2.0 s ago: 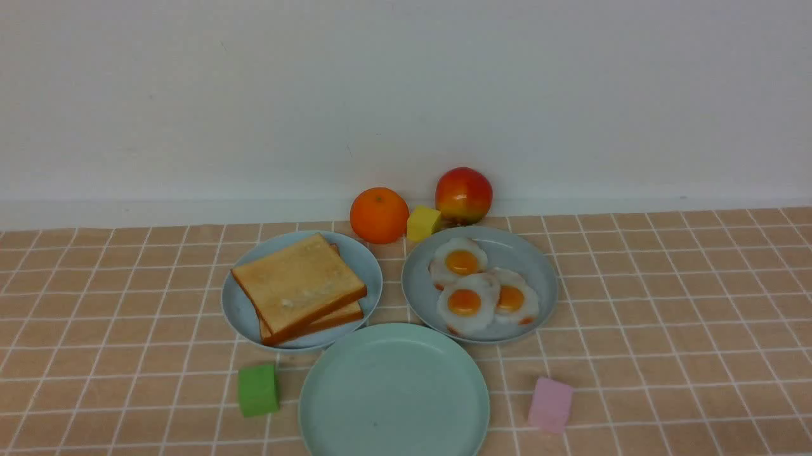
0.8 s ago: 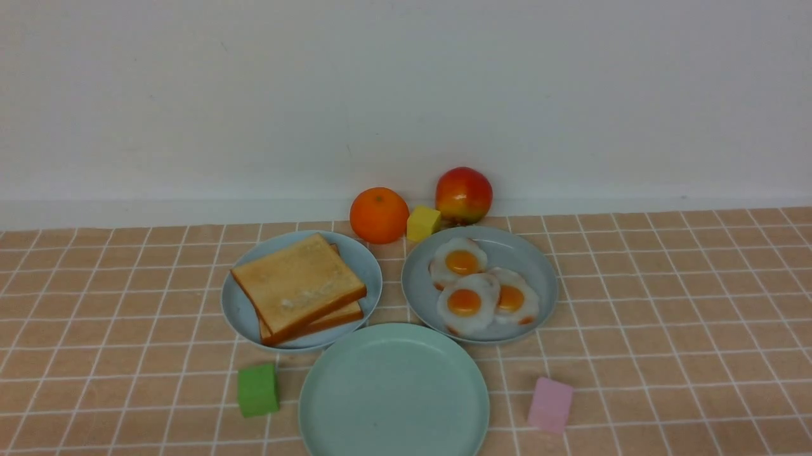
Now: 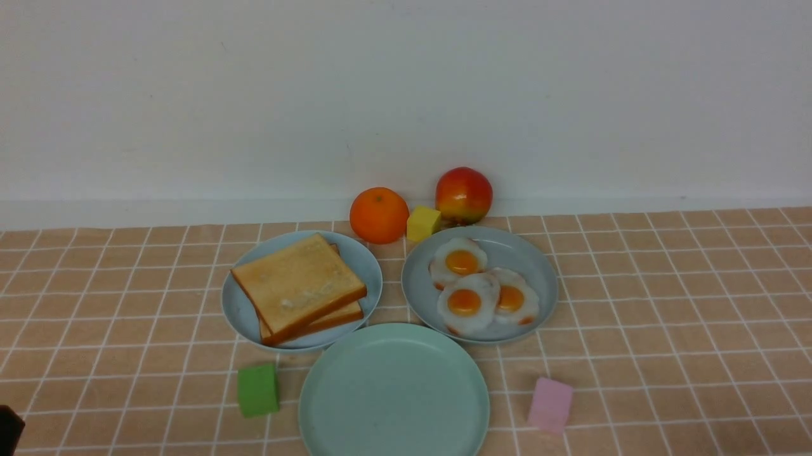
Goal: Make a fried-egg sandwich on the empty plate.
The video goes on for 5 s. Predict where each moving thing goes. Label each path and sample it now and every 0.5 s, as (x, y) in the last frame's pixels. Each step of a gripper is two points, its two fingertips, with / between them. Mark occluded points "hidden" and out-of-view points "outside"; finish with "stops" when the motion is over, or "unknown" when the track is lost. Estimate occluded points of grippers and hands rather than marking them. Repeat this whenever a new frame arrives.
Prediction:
toast slice: (298, 284) (298, 284) (298, 284) (298, 284) (298, 284) (299, 283) (303, 281) (304, 280) (306, 256) (321, 248) (384, 364)
robot's left gripper: outside/(4, 425) outside outside outside/(20, 204) (170, 319)/(195, 300) (239, 288)/(259, 272) (254, 323)/(271, 307) (261, 320)/(270, 312) (269, 310)/(269, 310) (265, 227)/(265, 227) (345, 387)/(345, 387)
robot's right gripper: outside outside outside outside (730, 392)/(757, 390) outside outside outside outside outside outside

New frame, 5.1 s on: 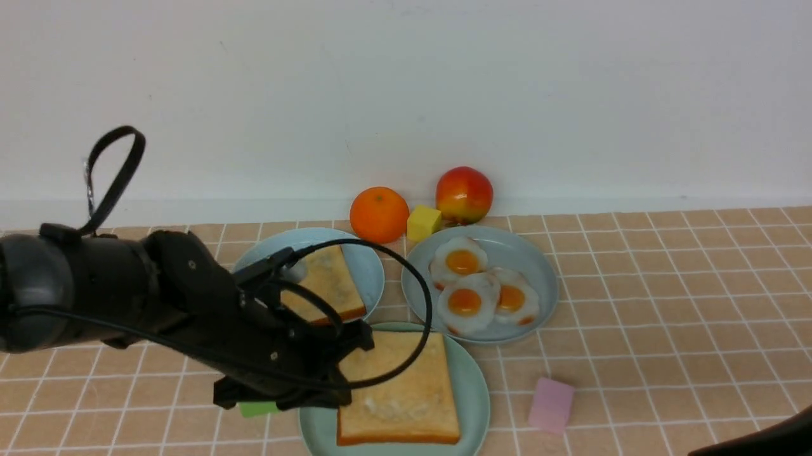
fried egg: (467, 303) (467, 303) (467, 303) (467, 303) (467, 303) (467, 303) (466, 303) (463, 307) (462, 307) (461, 308) (452, 310)
robot's left gripper: (346, 395)/(346, 395) (334, 408)/(354, 401) (304, 328)/(349, 326) (320, 340)/(321, 341) (281, 374)/(281, 374) (283, 358)/(283, 358) (286, 372)/(287, 373) stops
robot's right gripper: outside outside/(692, 433) (681, 450)/(703, 437) (629, 388)/(653, 382) (515, 243)/(544, 244) (483, 264)/(513, 266) (482, 280)/(498, 282) (500, 249)/(500, 249) (476, 273)/(501, 276) (487, 310)/(496, 311) (497, 271)/(501, 271)

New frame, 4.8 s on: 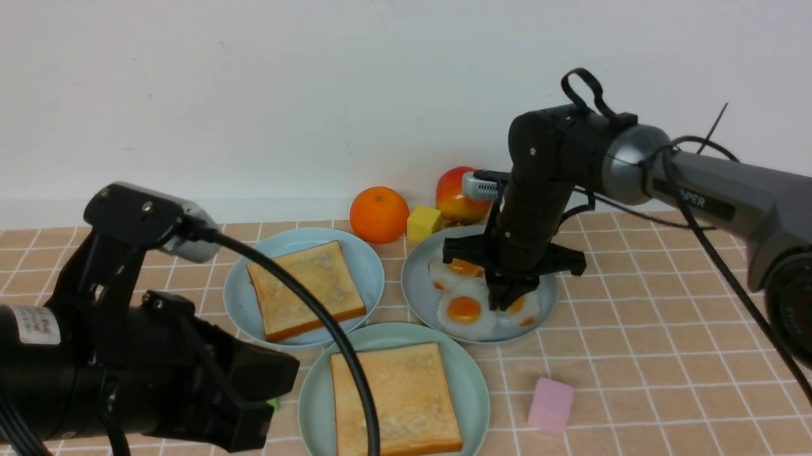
toast slice: (307, 291) (307, 291) (307, 291) (307, 291) (307, 291) (307, 291) (310, 284) (331, 268) (401, 315) (402, 349) (402, 383)
fried egg: (467, 309) (429, 312) (391, 394) (391, 395) (391, 395) (391, 395) (391, 395) (391, 395) (391, 395) hidden hidden
robot's left gripper: (286, 371)/(290, 374) (286, 371)/(292, 374) (286, 370)/(293, 374) (292, 331)/(301, 334) (305, 303)/(316, 300) (250, 269)/(274, 250) (265, 310)/(288, 293) (268, 232)/(270, 230) (363, 332)/(365, 331) (351, 378)/(358, 376) (336, 367)/(371, 358)
robot's right gripper: (494, 302)/(499, 302) (454, 298)/(458, 298) (414, 375)/(419, 374) (429, 274)/(466, 263) (580, 292)/(602, 277) (715, 435)/(715, 435) (713, 428)/(714, 428) (708, 433)/(709, 431) (706, 430)/(708, 428) (705, 431)/(708, 427) (715, 424)/(719, 417)

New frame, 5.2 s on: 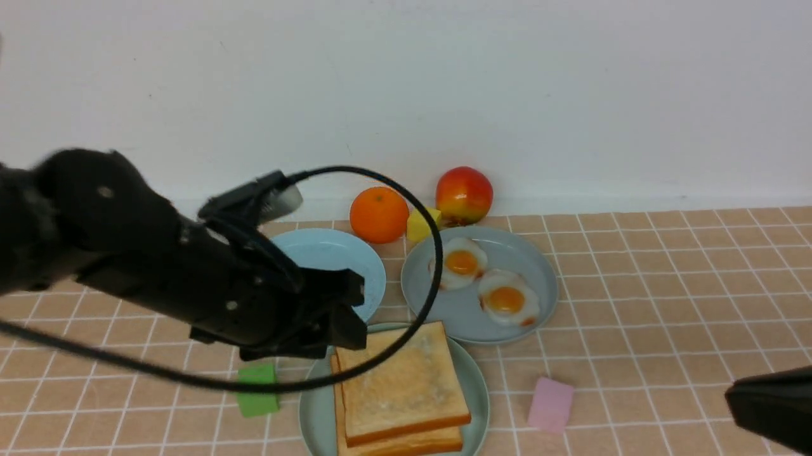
robot's left gripper: (329, 346)/(365, 338) (216, 442)/(220, 442) outside outside outside outside outside outside outside stops
robot's right gripper: (734, 407)/(740, 401) (793, 354)/(802, 347) outside outside outside outside outside outside outside outside outside

